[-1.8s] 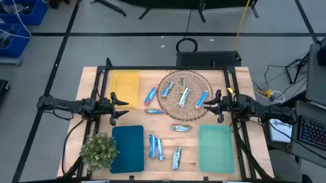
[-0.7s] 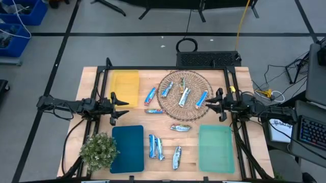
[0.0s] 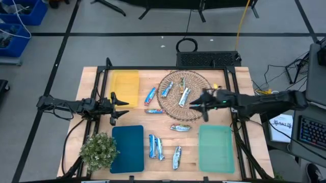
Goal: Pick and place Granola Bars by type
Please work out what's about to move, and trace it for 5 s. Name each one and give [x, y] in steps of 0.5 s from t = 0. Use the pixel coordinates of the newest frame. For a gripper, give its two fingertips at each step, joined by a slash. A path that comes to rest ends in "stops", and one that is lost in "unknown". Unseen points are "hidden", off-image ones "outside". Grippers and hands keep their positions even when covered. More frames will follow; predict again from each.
silver and blue granola bar: [180, 128] [180, 128] [182, 129] [181, 128] [179, 128] [181, 128] [191, 122] [201, 107] [211, 96] [214, 97] [213, 106]
robot's right gripper: [189, 107]/[189, 104] [182, 124]/[182, 119] [189, 130]/[190, 123] [188, 129]/[189, 125] [185, 127]/[185, 127] [187, 130]/[187, 130] [195, 125]/[195, 125] [201, 106]/[201, 106] [210, 95]/[210, 95] [210, 96]/[210, 96] [212, 110]/[212, 110]

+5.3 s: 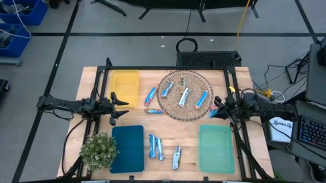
silver and blue granola bar: [213, 111] [206, 109] [208, 120] [211, 128] [214, 136] [213, 139] [213, 135] stops
robot's right gripper: [210, 115]/[210, 115] [207, 113]/[207, 113] [216, 125]/[216, 125] [223, 141]/[223, 141] [227, 148]/[227, 148] [220, 143]/[220, 143] [221, 138]/[221, 138] [220, 135]/[220, 135] stops

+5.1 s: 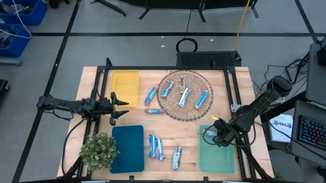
robot's right gripper: [220, 135]/[221, 134] [222, 136]/[223, 134] [221, 136]/[224, 133] [222, 135]/[225, 131] [217, 132]/[220, 128] [207, 117]/[209, 112] [205, 108]/[208, 102] [201, 104]/[203, 99] [202, 97]/[203, 92] [206, 87]/[208, 82] [207, 86]/[209, 81]

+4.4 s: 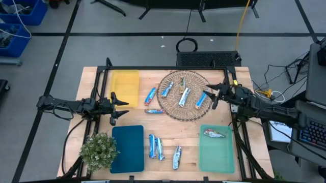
robot's right gripper: [204, 89]/[206, 85] [207, 85]/[210, 81] [206, 86]/[209, 82] [199, 82]/[202, 77] [182, 80]/[184, 75] [170, 92]/[171, 86] [164, 113]/[164, 108] stops

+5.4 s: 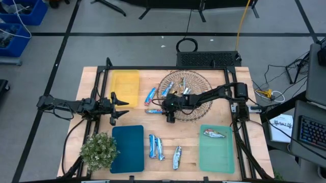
blue granola bar: [154, 111] [154, 111] [154, 111] [154, 111] [154, 111] [153, 113] [153, 115] [162, 121] [177, 129] [192, 135] [204, 136]
robot's right gripper: [161, 113]/[162, 108] [161, 113]/[161, 108] [162, 111]/[162, 109] [162, 111]/[162, 110] [162, 110]/[162, 110] [161, 111]/[161, 111] [160, 112]/[160, 112] [166, 116]/[166, 116] [186, 130]/[186, 130] [204, 137]/[204, 137] [217, 141]/[217, 141]

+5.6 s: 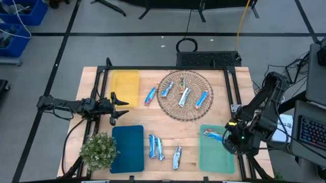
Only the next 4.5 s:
blue granola bar: [218, 137] [218, 140] [218, 142] [216, 142] [213, 141] [210, 143] [211, 140] stops
robot's right gripper: [227, 141]/[227, 141] [225, 144]/[225, 144] [225, 146]/[225, 146] [222, 146]/[222, 146] [219, 146]/[219, 146] [217, 147]/[217, 147] [217, 143]/[217, 143] [221, 142]/[221, 142] stops

